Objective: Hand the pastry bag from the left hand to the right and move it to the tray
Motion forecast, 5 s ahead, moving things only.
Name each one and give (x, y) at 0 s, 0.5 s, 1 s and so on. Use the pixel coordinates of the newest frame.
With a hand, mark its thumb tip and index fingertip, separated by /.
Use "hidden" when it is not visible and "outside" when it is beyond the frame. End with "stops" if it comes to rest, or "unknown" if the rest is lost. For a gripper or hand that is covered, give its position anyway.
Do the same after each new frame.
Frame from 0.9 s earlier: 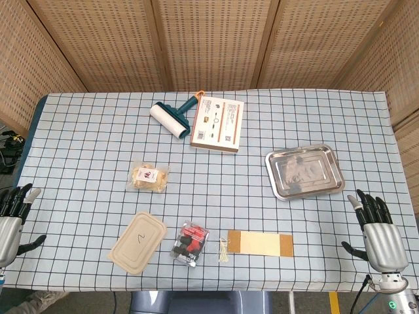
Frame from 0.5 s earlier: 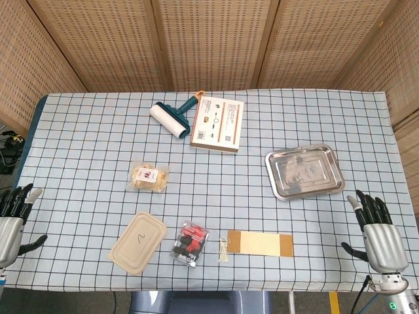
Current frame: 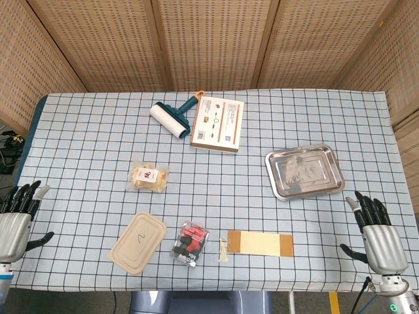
clear pastry bag with white label: (148, 177) (148, 177) (148, 177) (148, 179) (149, 174) (189, 169) (225, 178) (227, 182) stops
left robot hand: (53, 233)/(48, 186) (89, 205)/(96, 161) (123, 197)/(134, 158) (144, 190)/(152, 162) (149, 183)/(155, 160) (186, 179)/(195, 155) (215, 182)/(229, 146) (166, 182)/(182, 140) (90, 210)/(93, 164) (66, 220)/(63, 172) (61, 223)/(55, 175)
right robot hand: (340, 245)/(346, 198) (348, 243)/(357, 194) (349, 242)/(360, 193) (351, 241)/(363, 192) (352, 240)/(365, 191) (357, 238)/(373, 189) (362, 237)/(380, 188) (360, 238)/(375, 189) (347, 238)/(358, 190) (279, 224)/(278, 178) (225, 210)/(218, 166)

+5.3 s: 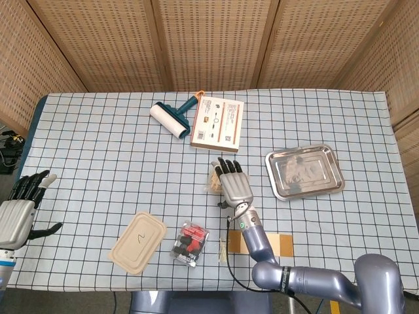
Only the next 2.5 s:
clear pastry bag with white label: (227, 182) (227, 185) (245, 174) (279, 168) (293, 169) (292, 168)
left robot hand: (62, 224)/(56, 175) (65, 225)/(60, 177) (66, 226)/(63, 178) (69, 227)/(66, 179) stops
right robot hand: (219, 204)/(212, 162) (225, 202)/(223, 169) (245, 187)/(246, 159) (280, 183)/(284, 154) (293, 182)/(301, 151) (291, 181)/(300, 143)

